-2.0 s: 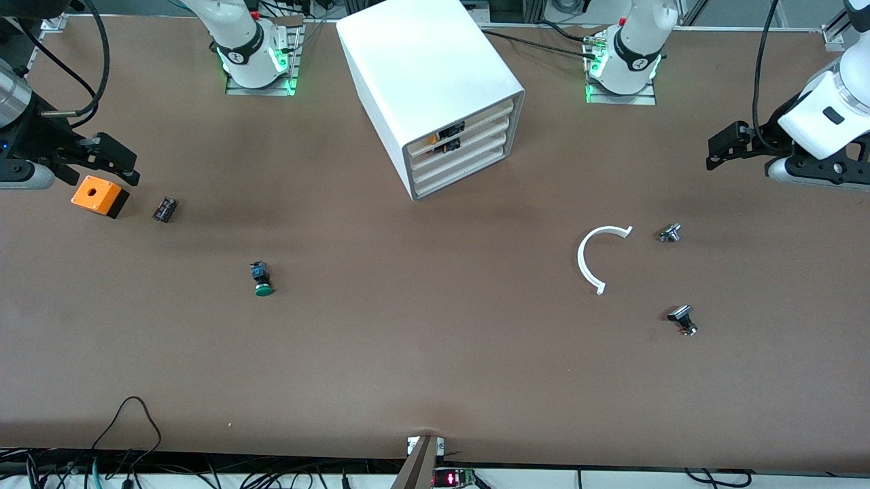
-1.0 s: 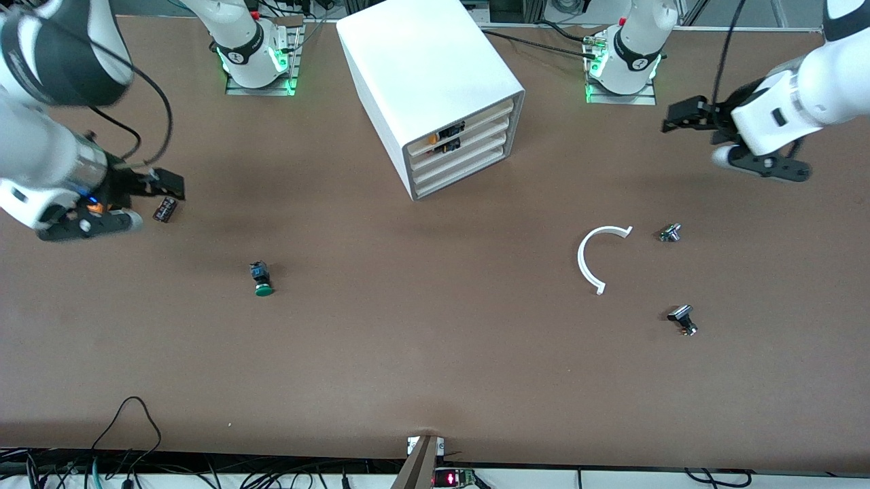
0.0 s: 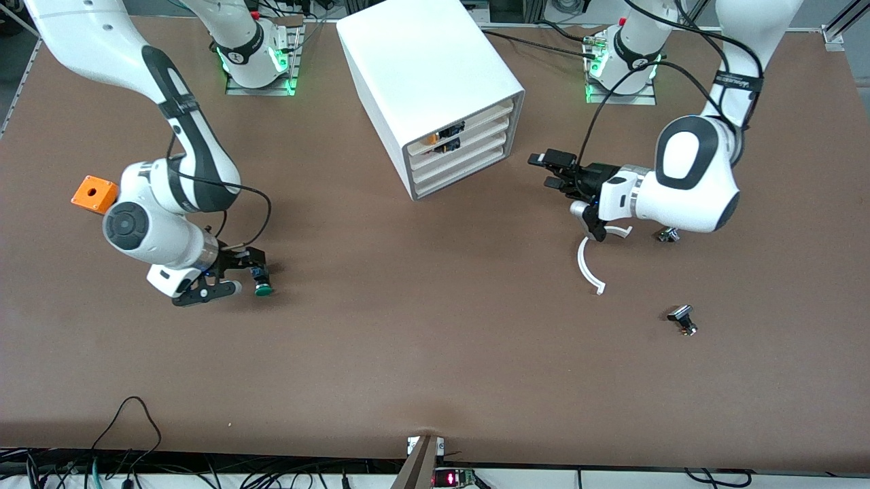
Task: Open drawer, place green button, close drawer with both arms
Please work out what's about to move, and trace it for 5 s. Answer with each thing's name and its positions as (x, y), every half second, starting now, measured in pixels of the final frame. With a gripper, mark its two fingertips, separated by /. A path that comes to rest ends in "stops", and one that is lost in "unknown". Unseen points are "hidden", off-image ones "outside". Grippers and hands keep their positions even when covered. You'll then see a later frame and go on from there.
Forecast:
green push button: (261, 278) (261, 278) (261, 278) (260, 280) (253, 282) (276, 274) (305, 263) (350, 244) (416, 213) (453, 202) (477, 197)
white drawer: (443, 139) (443, 139) (443, 139) (443, 139) (443, 139) (448, 145) (453, 154) (460, 163) (466, 174) (470, 180) (473, 183)
robot's left gripper: (529, 160)/(544, 181) (502, 164)/(509, 185) (482, 162)/(486, 176) (468, 152)/(471, 164) (470, 148)/(472, 158) (467, 149)/(467, 151) (474, 163)/(475, 165) (487, 183)/(487, 185) (493, 194)/(493, 196) (500, 203)/(503, 209) (514, 201)/(528, 214)
robot's right gripper: (224, 275)/(260, 266) (243, 280)/(277, 272) (256, 279)/(268, 276) (257, 276)/(269, 274) (247, 279)/(260, 278) (265, 269)/(280, 270) (297, 256)/(312, 259) (349, 232)/(363, 239) (423, 201)/(435, 211) (467, 184)/(476, 195) (482, 187)/(490, 197)

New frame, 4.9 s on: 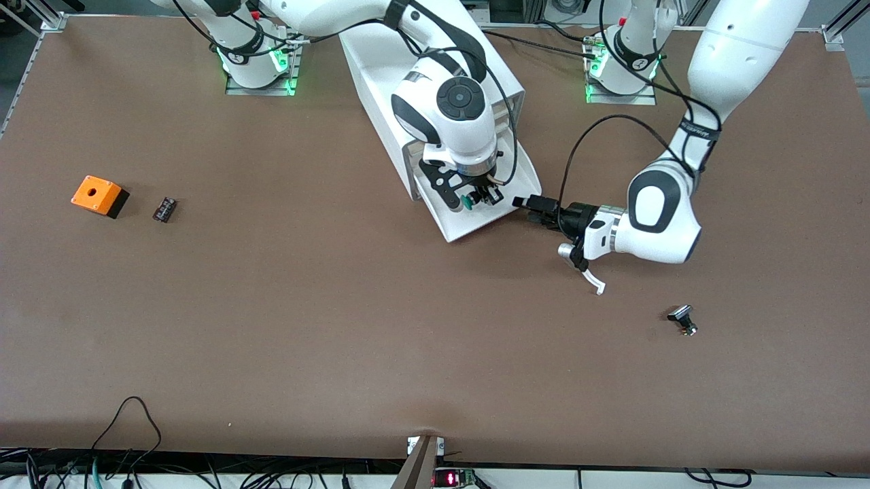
green push button: (477, 197) (479, 198) (481, 200) (483, 201) (483, 201) (483, 201) (481, 200) (479, 197) (472, 188) (460, 167) hidden
white drawer: (473, 183) (473, 183) (473, 183) (473, 183) (473, 183) (473, 183) (472, 182) (469, 178) (463, 169) (451, 150) (444, 140)
robot's left gripper: (512, 203)/(524, 216) (538, 197)/(564, 207) (577, 201)/(617, 206) (612, 216)/(662, 220) (581, 249)/(627, 240) (532, 258)/(570, 246) (496, 242)/(528, 227) (488, 232)/(519, 217) (472, 217)/(502, 203) (453, 196)/(484, 182) (442, 182)/(472, 169)
robot's right gripper: (481, 187)/(489, 198) (484, 190)/(491, 199) (475, 194)/(490, 219) (414, 215)/(440, 247) (304, 240)/(342, 263) (201, 247)/(244, 260) (148, 220)/(194, 227) (117, 181)/(167, 188) (100, 148)/(152, 153) (98, 138)/(151, 143) (101, 139)/(154, 142)

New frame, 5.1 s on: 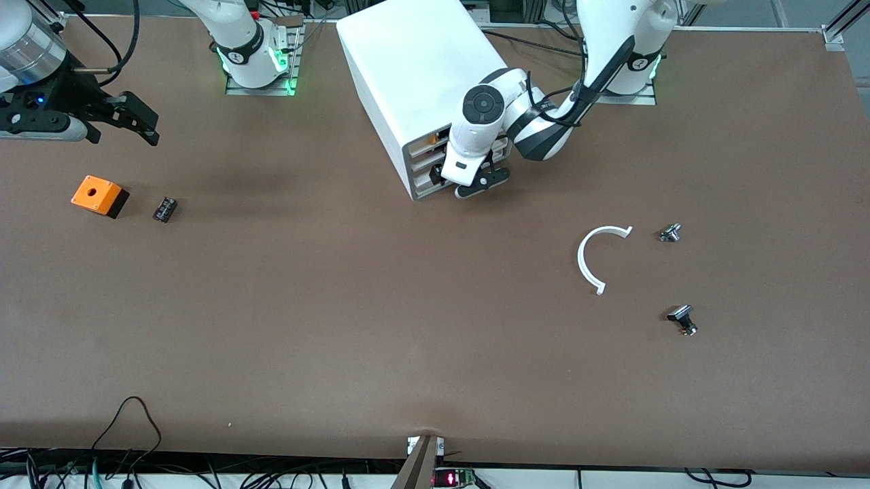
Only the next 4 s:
robot's left gripper: (441, 181)/(472, 168) (440, 180)/(471, 167) (438, 178)/(469, 164) (439, 181)/(470, 167) (470, 201)/(505, 186) (530, 204)/(573, 193) (605, 201)/(657, 200) (725, 180)/(781, 188) (718, 200)/(772, 204)
robot's right gripper: (100, 140)/(154, 141) (94, 140)/(149, 142) (95, 139)/(148, 143) (92, 140)/(146, 144) (90, 141)/(144, 146) (88, 142)/(142, 146) (85, 146)/(140, 150) (80, 148)/(135, 153) (77, 152)/(133, 156)

